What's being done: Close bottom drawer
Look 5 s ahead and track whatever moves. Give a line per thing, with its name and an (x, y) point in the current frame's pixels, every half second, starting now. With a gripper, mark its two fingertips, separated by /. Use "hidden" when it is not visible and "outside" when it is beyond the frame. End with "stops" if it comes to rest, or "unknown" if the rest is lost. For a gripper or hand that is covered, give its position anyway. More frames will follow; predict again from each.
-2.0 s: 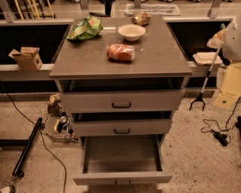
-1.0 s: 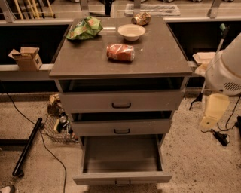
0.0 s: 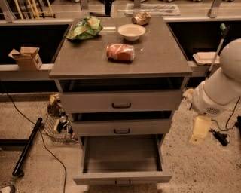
robot gripper with yellow fingers: (183, 95)/(192, 144) (172, 112)/(185, 159) (163, 123)/(178, 168) (162, 126)/(176, 169) (162, 132)/(176, 174) (161, 141)/(175, 182) (157, 150)/(171, 188) (157, 154)/(171, 191) (158, 161)/(173, 191) (160, 170)/(173, 191) (160, 182)/(169, 191)

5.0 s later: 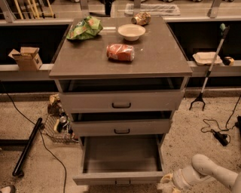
gray drawer with black handle: (122, 160) (122, 160) (122, 160) (122, 160) (122, 160) (122, 160) (122, 160) (122, 157) (122, 151) stops
robot gripper with yellow fingers: (160, 182)/(169, 191) (161, 189)/(164, 191) (161, 191)/(163, 191) (159, 191)/(160, 191) (157, 191)/(159, 191) (156, 191)/(160, 191) (154, 184)/(163, 191) (152, 176)/(167, 191) (150, 170)/(165, 191) (151, 175)/(155, 184) (152, 172)/(153, 175)

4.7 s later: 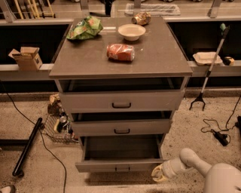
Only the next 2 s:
gray drawer with black handle: (122, 151) (122, 150) (122, 148) (122, 146) (122, 144)
robot gripper with yellow fingers: (152, 176)/(153, 179) (151, 171)/(153, 174) (152, 166)/(153, 169) (151, 161)/(154, 168) (150, 156)/(154, 173)

